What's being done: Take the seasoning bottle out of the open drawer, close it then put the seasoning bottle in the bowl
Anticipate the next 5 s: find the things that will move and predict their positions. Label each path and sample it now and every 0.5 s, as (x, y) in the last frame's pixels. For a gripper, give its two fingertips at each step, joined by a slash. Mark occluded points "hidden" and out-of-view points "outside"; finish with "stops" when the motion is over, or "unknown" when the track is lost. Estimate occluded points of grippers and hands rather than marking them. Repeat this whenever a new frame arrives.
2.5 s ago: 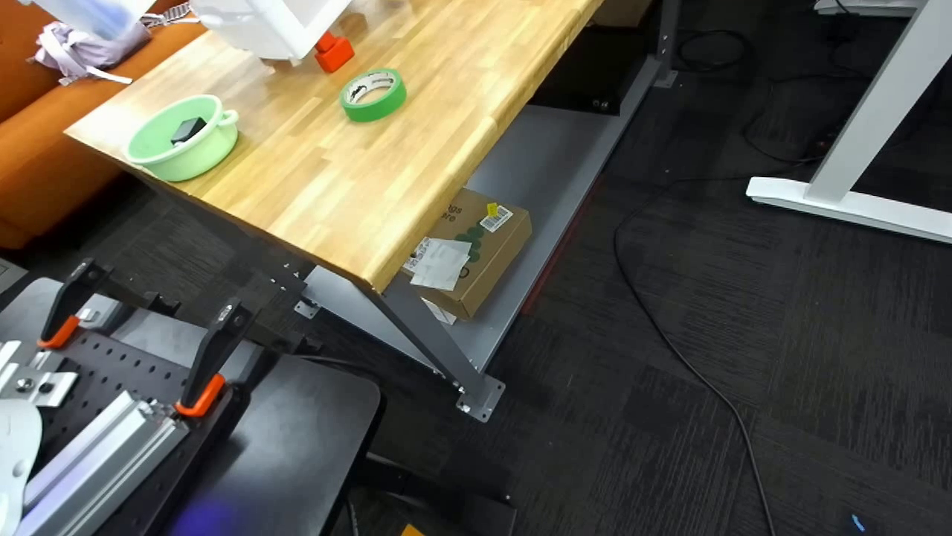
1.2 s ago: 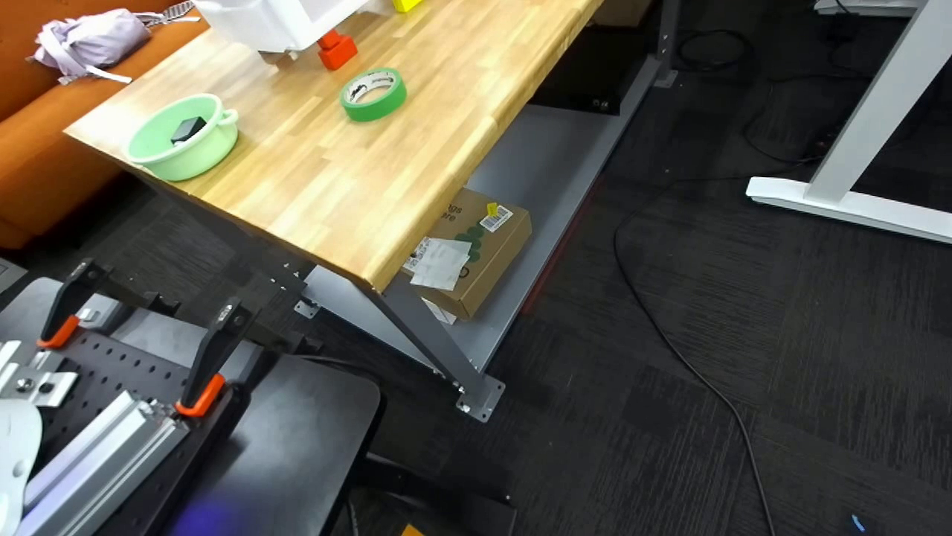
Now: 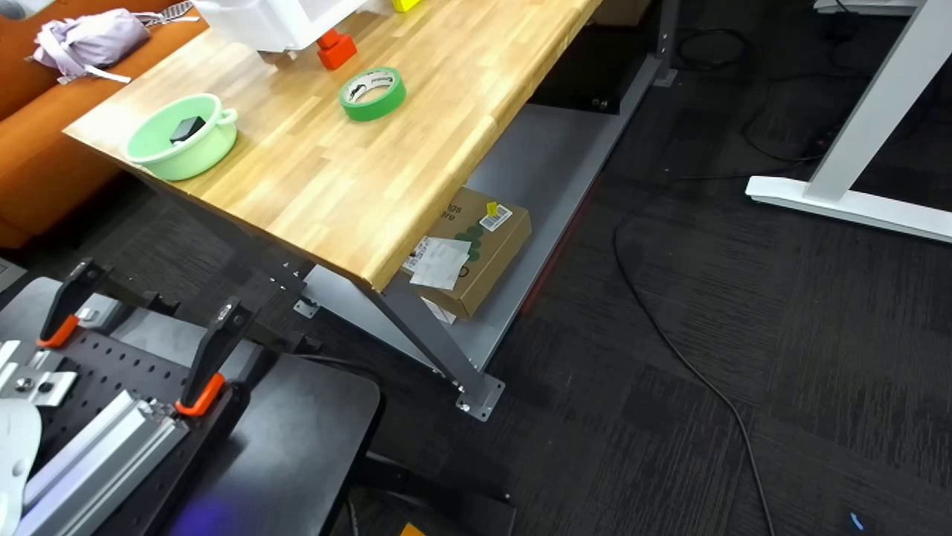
white seasoning bottle with grey cap: (21, 2) (64, 9) (94, 11) (106, 6) (109, 9) (105, 19) (113, 31) (109, 29) (110, 25) (108, 15) (106, 4)
black robot gripper: outside outside (77, 2)/(106, 7) outside outside (86, 12)/(117, 18) (97, 18)/(126, 24) (93, 17)/(124, 23) (95, 13)/(125, 19) outside outside

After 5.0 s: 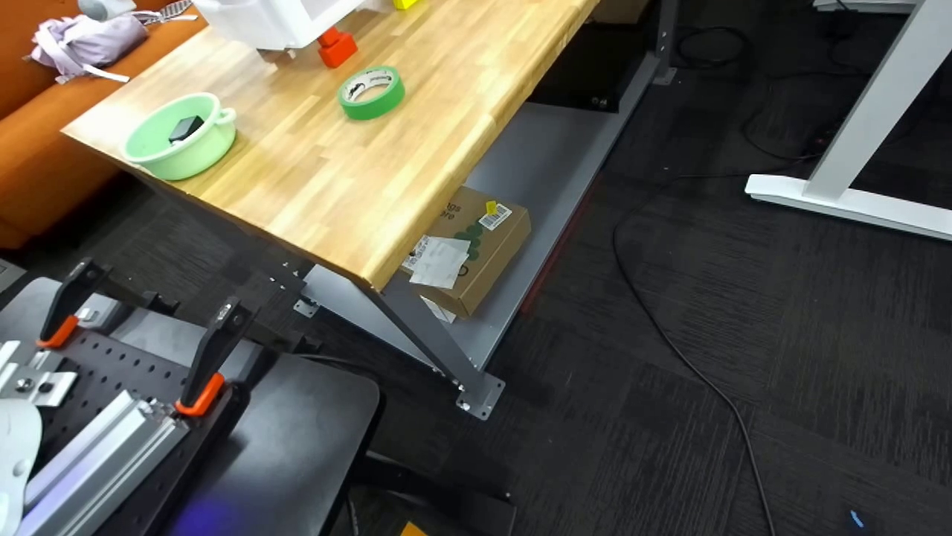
white seasoning bottle with grey cap: (106, 4) (67, 13) (84, 34) (101, 43) (100, 39) (104, 43) (109, 48) (114, 53) (119, 55) (116, 71) (112, 87)
red toy block: (335, 48) (335, 45) (335, 45) (335, 45) (335, 45) (339, 43) (343, 40) (350, 37) (367, 30) stops
black robot gripper: outside outside (69, 22)/(100, 28) (86, 30)/(117, 37) (85, 25)/(116, 33) (91, 29)/(122, 39) (96, 33)/(129, 44) (103, 37)/(135, 50) (112, 42)/(140, 54) (107, 57)/(135, 69) (102, 73)/(131, 85)

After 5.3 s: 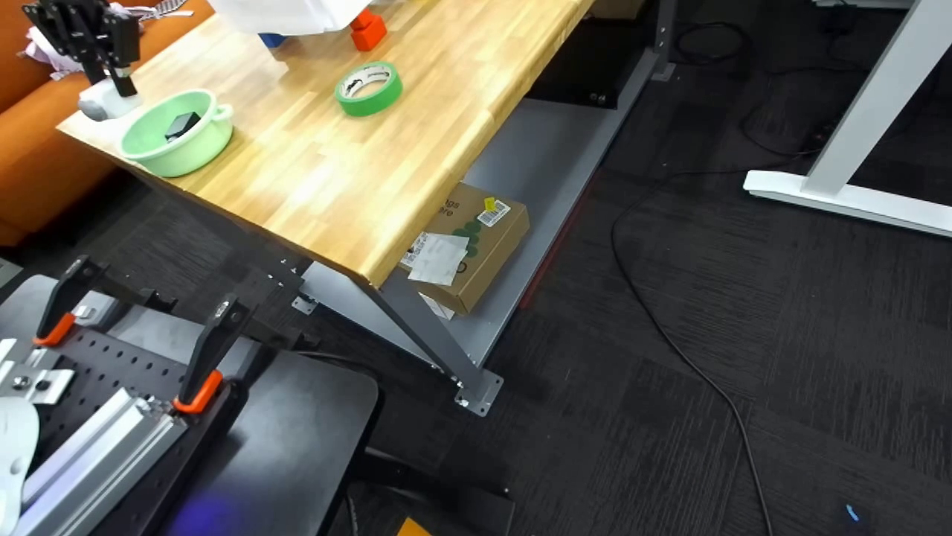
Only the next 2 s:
white seasoning bottle with grey cap: (110, 98) (128, 84) (147, 89) (178, 135) (180, 138)
black robot gripper: (98, 83)/(128, 95) (116, 69)/(147, 80) (125, 64)/(156, 71) (108, 50)/(165, 63) (97, 43)/(157, 57)

